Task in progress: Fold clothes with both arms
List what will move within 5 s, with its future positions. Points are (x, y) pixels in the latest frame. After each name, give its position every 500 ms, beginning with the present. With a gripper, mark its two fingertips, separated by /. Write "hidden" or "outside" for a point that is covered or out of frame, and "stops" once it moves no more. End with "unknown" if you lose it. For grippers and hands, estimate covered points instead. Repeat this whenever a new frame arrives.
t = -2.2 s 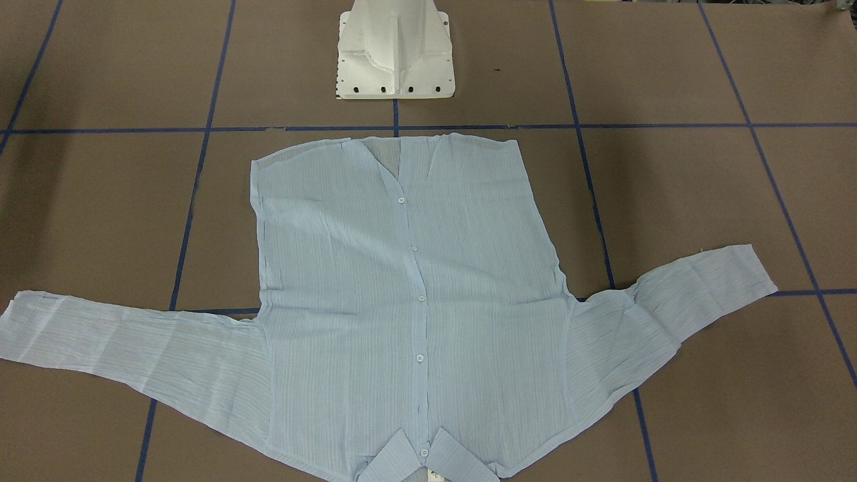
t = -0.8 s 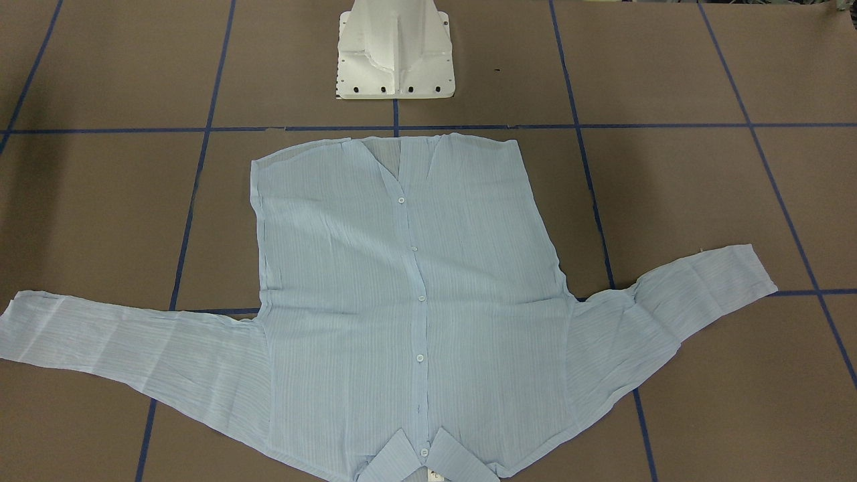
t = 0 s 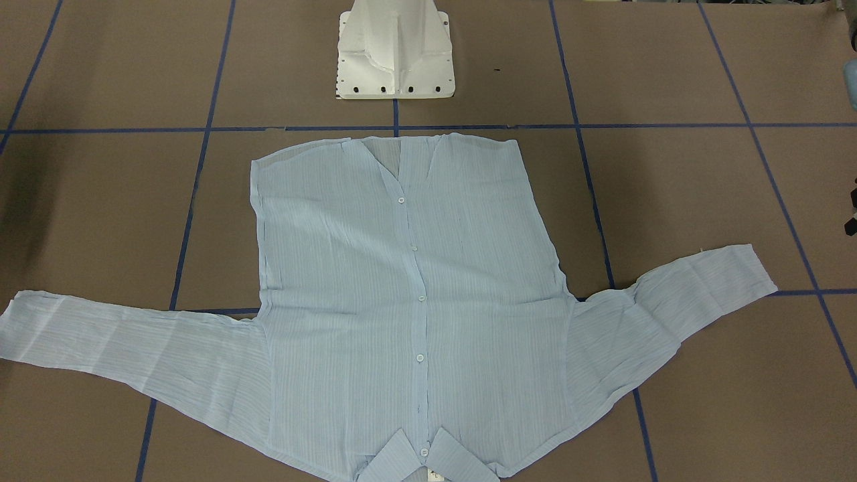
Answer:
light blue button-up shirt: (400, 316) (400, 316) (400, 316) (400, 316) (400, 316) (399, 316) (402, 316) (411, 315) (420, 315) (429, 314) (438, 313)
robot's right gripper: outside (3, 298)/outside (33, 297)/outside (40, 299)/outside (39, 299)/outside (35, 302)/(4, 308) (24, 306)/(22, 307) (34, 308)/(32, 309) (98, 302)/(96, 302) (267, 292)/(265, 292) (403, 286)/(401, 287)

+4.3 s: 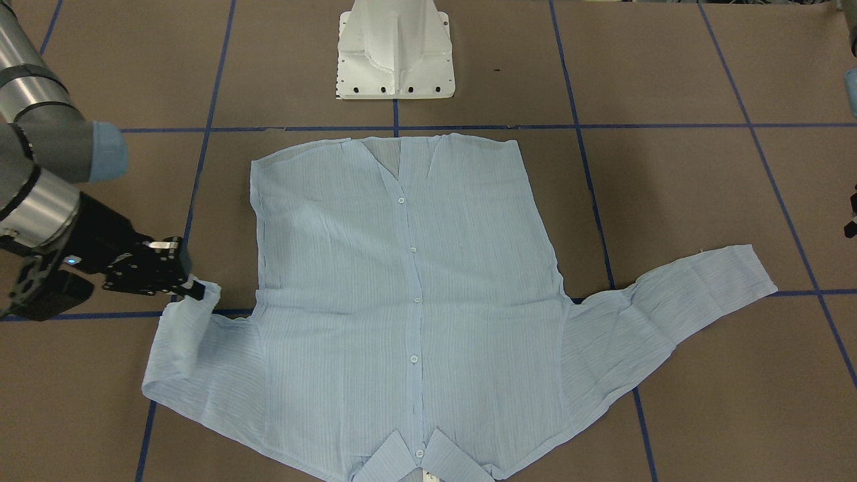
light blue button-up shirt: (426, 315) (434, 313) (443, 312) stops
robot's left gripper: outside/(848, 236) outside/(849, 237) outside/(850, 241) outside/(851, 244) outside/(851, 250) outside/(818, 269) (810, 268)/(769, 269) (779, 261)/(744, 267) (769, 248)/(740, 253) (759, 245)/(733, 250) (755, 246)/(733, 250)
robot's right gripper: (202, 295)/(200, 296) (354, 285)/(352, 285) (441, 294)/(439, 295) (483, 288)/(479, 289) (532, 273)/(489, 284) (497, 278)/(442, 287) (411, 277)/(354, 284) (343, 260)/(286, 269) (337, 258)/(279, 268) stops

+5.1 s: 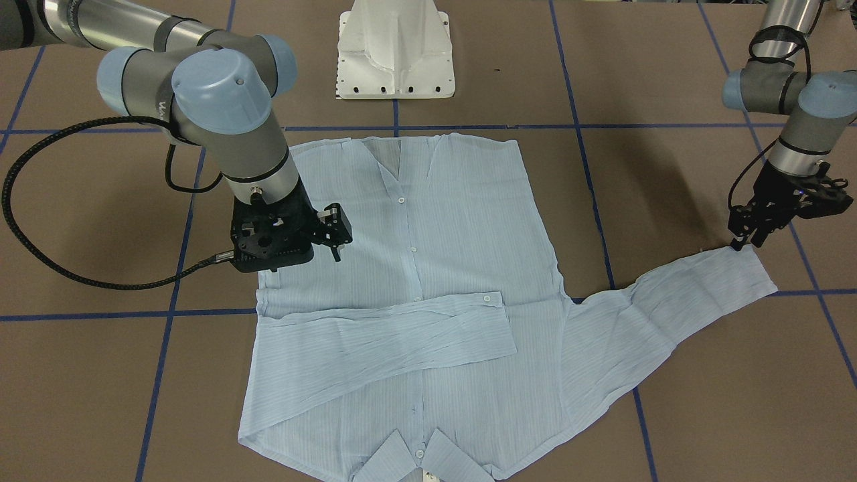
light blue button-up shirt: (445, 312) (444, 312) (443, 312) (442, 312) (432, 311) (421, 311) (414, 311) stops
robot's left gripper: (754, 247)/(734, 250) (747, 249)/(739, 250) (738, 248)/(737, 248) (709, 242)/(709, 242) (649, 258)/(648, 258) (536, 298)/(536, 298) (443, 310)/(443, 310) (406, 303)/(406, 303) (380, 305)/(380, 305) (355, 289)/(339, 302) (386, 271)/(347, 290)
robot's right gripper: (336, 258)/(278, 267) (336, 257)/(278, 267) (325, 251)/(267, 261) (279, 254)/(222, 264) (217, 262)/(159, 275) (171, 265)/(113, 279) (162, 264)/(104, 279) (159, 264)/(101, 279) (155, 264)/(98, 278) (157, 265)/(100, 279) (168, 264)/(113, 278)

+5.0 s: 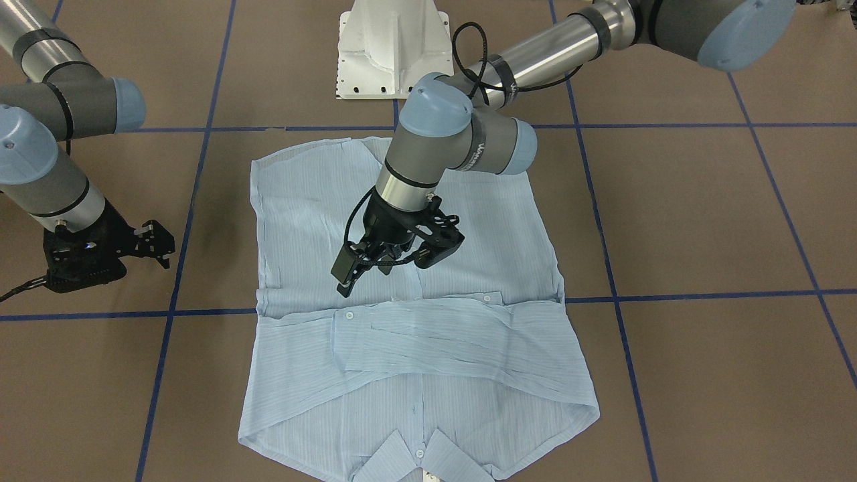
robot's left gripper: (384, 272)/(346, 291) (462, 226)/(422, 234) (498, 199)/(458, 204) (499, 194)/(458, 199) (499, 194)/(459, 199) (499, 194)/(458, 199) (503, 195)/(463, 200) (537, 172)/(500, 177) (526, 136)/(491, 142) (522, 133)/(489, 141) (524, 139)/(495, 147)
robot's right gripper: (168, 264)/(112, 278) (217, 237)/(167, 247) (259, 180)/(215, 187) (275, 171)/(233, 177) (268, 173)/(244, 176) (261, 174)/(250, 175) (256, 165)/(256, 165) (261, 157)/(261, 157) stops

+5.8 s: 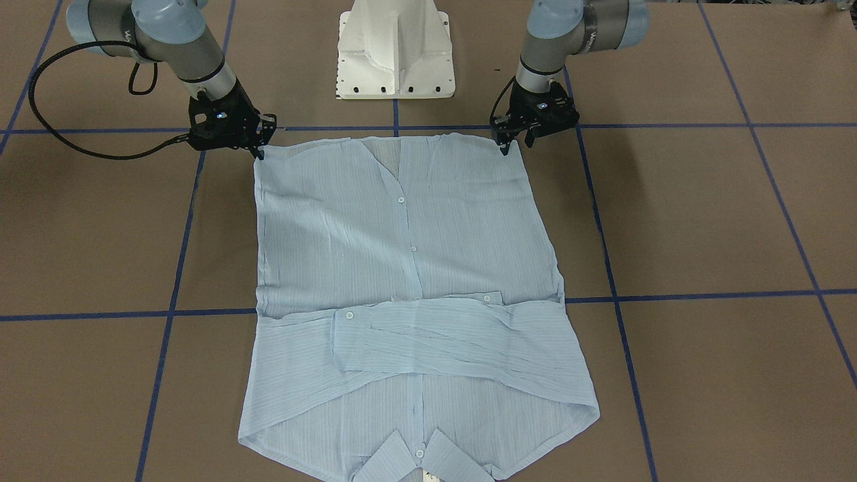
light blue button-up shirt: (412, 311) (412, 311) (412, 311) (412, 312) (412, 313) (412, 315) (412, 321) (413, 335) (415, 355) (416, 363) (416, 371)
robot's left gripper: (526, 147)/(503, 154) (521, 148)/(501, 153) (517, 149)/(502, 153) (510, 152)/(510, 152) (518, 160)/(518, 160) (523, 163)/(522, 163) (535, 169)/(535, 170) (583, 198)/(583, 198) (584, 253)/(584, 253) (610, 327)/(610, 327) (602, 373)/(602, 373)
robot's right gripper: (261, 158)/(261, 158) (259, 158)/(259, 158) (259, 159)/(259, 159) (255, 162)/(255, 162) (245, 166)/(245, 166) (240, 168)/(240, 168) (231, 175)/(231, 175) (243, 208)/(243, 208) (232, 272)/(232, 272) (228, 337)/(228, 337) (238, 373)/(238, 373)

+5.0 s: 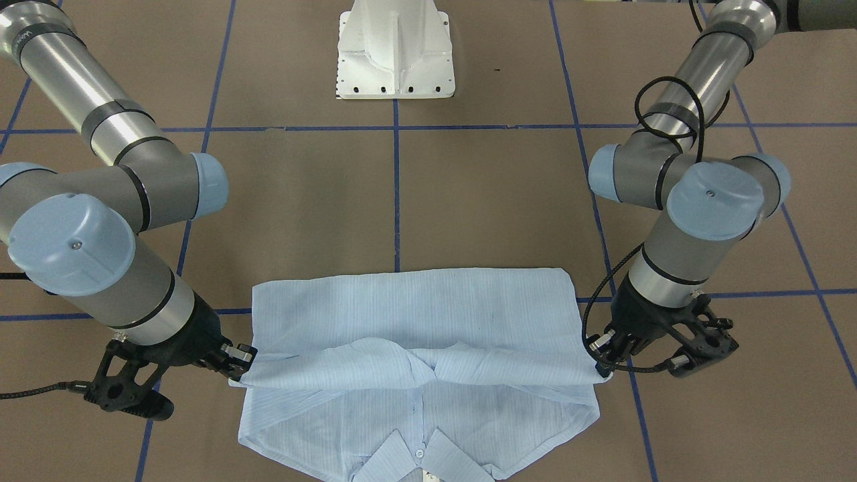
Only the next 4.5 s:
light blue button-up shirt: (416, 371) (416, 372) (416, 372) (416, 372) (416, 372) (416, 372) (415, 371) (361, 339) (320, 278) (289, 218)
robot's left gripper: (602, 372)/(602, 372) (604, 391)/(603, 391) (612, 387)/(591, 396) (625, 376)/(582, 394) (624, 367)/(580, 384) (624, 364)/(580, 380) (625, 363)/(583, 380) (629, 353)/(587, 367) (626, 328)/(584, 338) (627, 302)/(586, 310)
robot's right gripper: (238, 373)/(238, 373) (235, 384)/(235, 384) (246, 393)/(222, 387) (268, 366)/(217, 358) (276, 315)/(229, 311) (277, 301)/(247, 299) (260, 292)/(260, 292) (217, 235)/(217, 235) (208, 134)/(207, 134) (246, 46)/(245, 46)

